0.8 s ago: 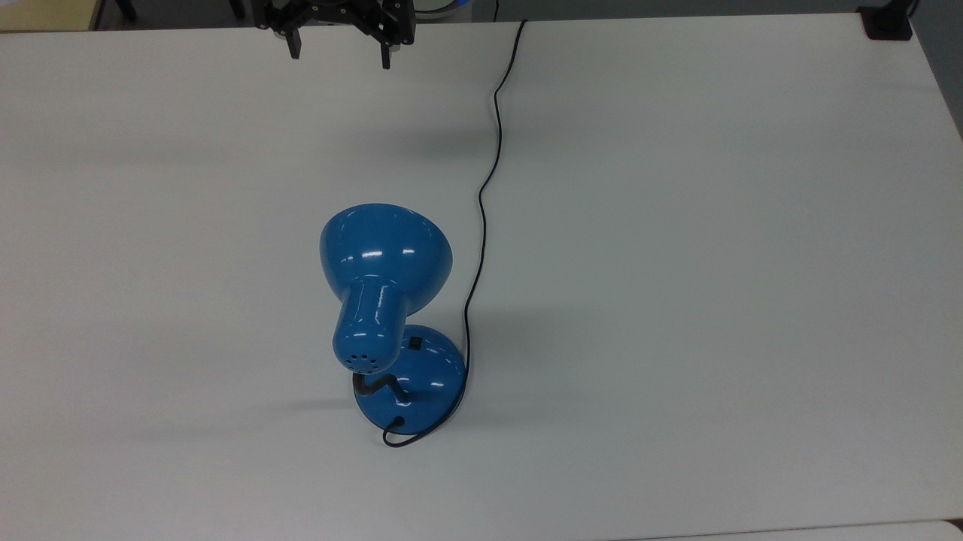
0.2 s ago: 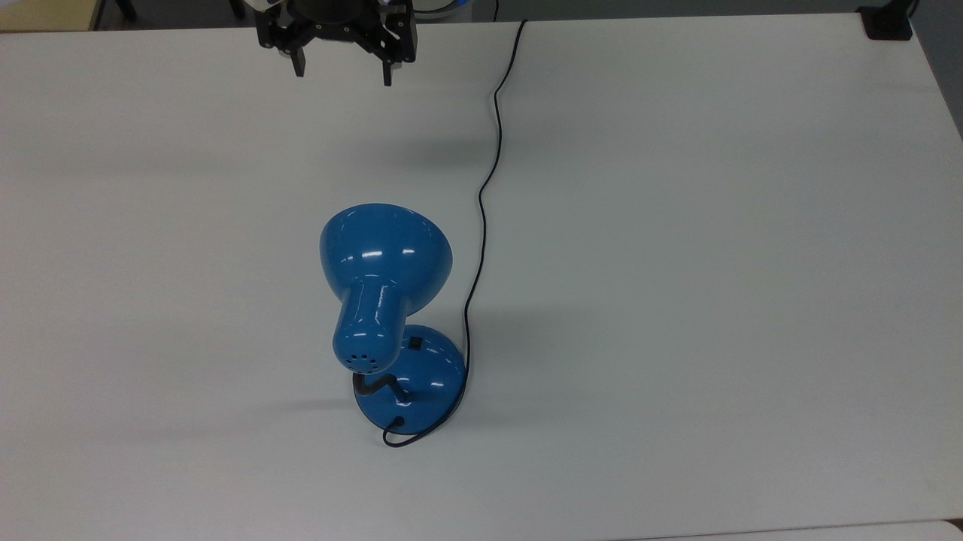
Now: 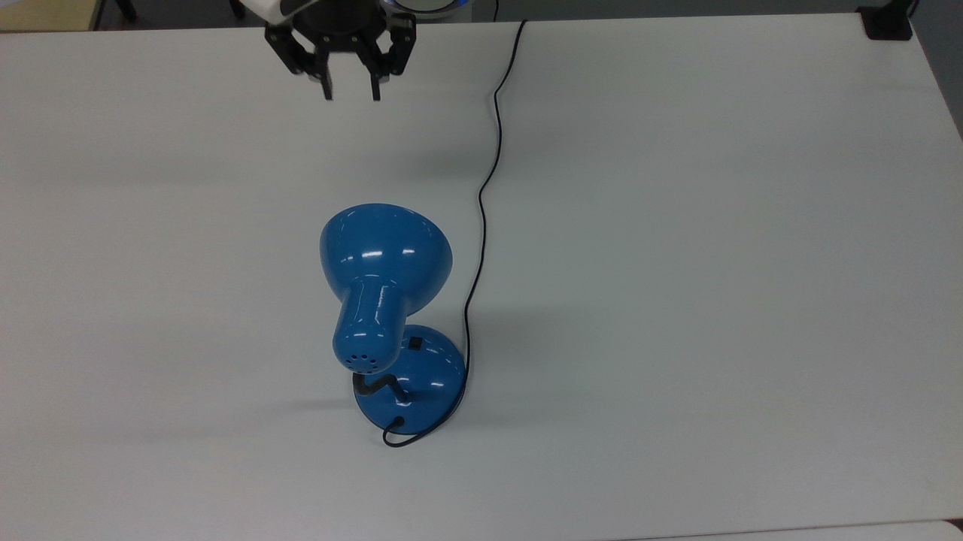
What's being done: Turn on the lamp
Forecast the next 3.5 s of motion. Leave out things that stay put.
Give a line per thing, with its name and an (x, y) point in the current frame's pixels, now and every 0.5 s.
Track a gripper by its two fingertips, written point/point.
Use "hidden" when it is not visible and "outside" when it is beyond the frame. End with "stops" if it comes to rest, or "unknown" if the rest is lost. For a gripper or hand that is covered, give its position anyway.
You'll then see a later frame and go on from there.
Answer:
gripper: (330, 95)/(375, 96) (386, 249)/(387, 249) (427, 334)/(428, 334) (415, 349)/(415, 349) (413, 357)/(413, 357) (396, 308)/(397, 308) (374, 129)/(388, 131) (342, 73)/(405, 81)

